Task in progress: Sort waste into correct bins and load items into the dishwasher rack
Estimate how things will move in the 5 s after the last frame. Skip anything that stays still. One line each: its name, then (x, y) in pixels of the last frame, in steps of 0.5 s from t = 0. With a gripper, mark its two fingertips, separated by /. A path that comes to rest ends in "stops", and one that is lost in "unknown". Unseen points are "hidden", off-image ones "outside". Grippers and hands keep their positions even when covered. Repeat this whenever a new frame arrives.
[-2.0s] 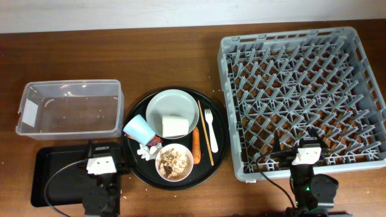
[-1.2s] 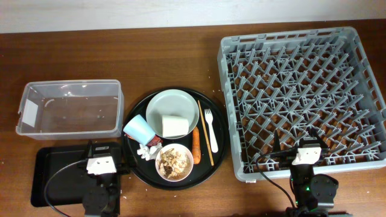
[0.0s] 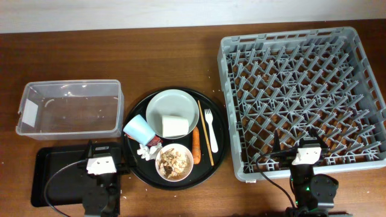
white cup: (175, 126) (175, 126) (175, 126) (175, 126) (172, 122) (167, 115) (161, 108) stops
robot's left gripper: (92, 140)/(125, 136) (104, 135)/(137, 137) (98, 117)/(136, 123) (139, 115)/(154, 115) (162, 125)/(175, 125) (169, 125)/(170, 126) (149, 112)/(154, 110) (148, 112)/(163, 104) (129, 138)/(147, 134) (144, 153)/(160, 148) (151, 153)/(151, 153)

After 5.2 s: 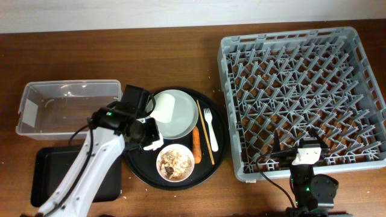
crumpled white napkin: (153, 142) hidden (105, 116) stops
robot's left gripper: (149, 140)/(149, 140) (85, 103)/(85, 103) (81, 112)/(102, 100) (104, 137)/(125, 126) (143, 155)/(153, 147) (147, 152)/(154, 146) (148, 152)/(154, 146) (149, 152)/(155, 146) (151, 149)/(155, 145) (149, 158)/(149, 158) (145, 139)/(145, 139)

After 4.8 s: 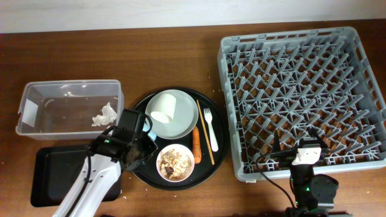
red snack wrapper: hidden (111, 95) hidden hidden (77, 118) (77, 118) (77, 118) hidden (77, 118) stops
robot's left gripper: (147, 153)/(147, 153) (117, 114)/(117, 114) (79, 114)/(81, 112) (65, 120)/(65, 120) (73, 161)/(73, 161) (83, 156)/(83, 156) (87, 144)/(87, 144) (90, 126)/(90, 126) (165, 144)/(169, 144) (196, 153)/(196, 154) (197, 150)/(197, 150)

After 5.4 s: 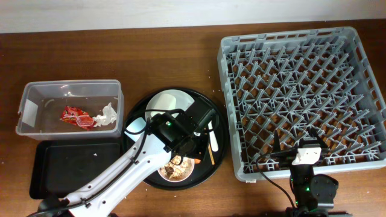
robot's left gripper: (195, 148)/(195, 148) (194, 143)/(195, 143) (194, 147)/(195, 147) (199, 156)/(199, 156) (195, 165)/(195, 165) (188, 161)/(188, 161) (197, 147)/(197, 147) (191, 143)/(192, 143) (183, 145)/(189, 145) (180, 153)/(187, 153) (181, 157)/(187, 156)

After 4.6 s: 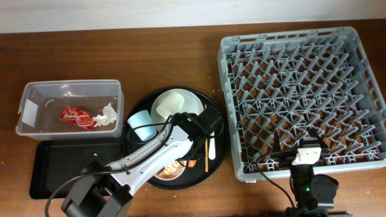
pink bowl: (168, 162) (168, 162) (168, 162) (166, 160) (156, 155) (129, 153) (91, 157) (63, 156) (70, 156) (69, 154) (72, 146)
rice and food scraps: (168, 163) (168, 163) (168, 163) (166, 162) (156, 157) (129, 155) (90, 160) (62, 159) (68, 160) (66, 160) (76, 169)
robot's left gripper: (181, 154)/(187, 154) (182, 156)/(188, 156) (183, 157)/(186, 157) (183, 158)/(183, 158) (180, 153)/(180, 153) (138, 142)/(138, 142) (101, 143)/(101, 143) (70, 139)/(70, 139) (75, 141)/(75, 141) (73, 140)/(73, 140) (70, 142)/(70, 142)

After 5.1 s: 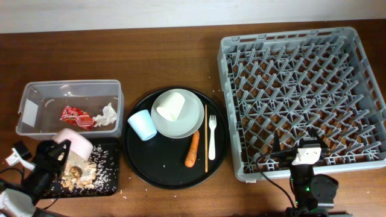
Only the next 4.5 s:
pink bowl: (73, 145) (76, 142) (75, 141) (74, 140) (65, 135) (90, 139) (125, 147) (160, 155) (161, 158) (162, 159)
robot's left gripper: (70, 141)/(70, 141) (71, 140)/(71, 140) (70, 139)/(70, 139) (67, 138)/(67, 138) (57, 135)/(57, 135) (118, 122)/(118, 122) (157, 143)/(157, 143) (178, 157)/(178, 157) (176, 160)/(178, 160) (174, 129)/(185, 130)

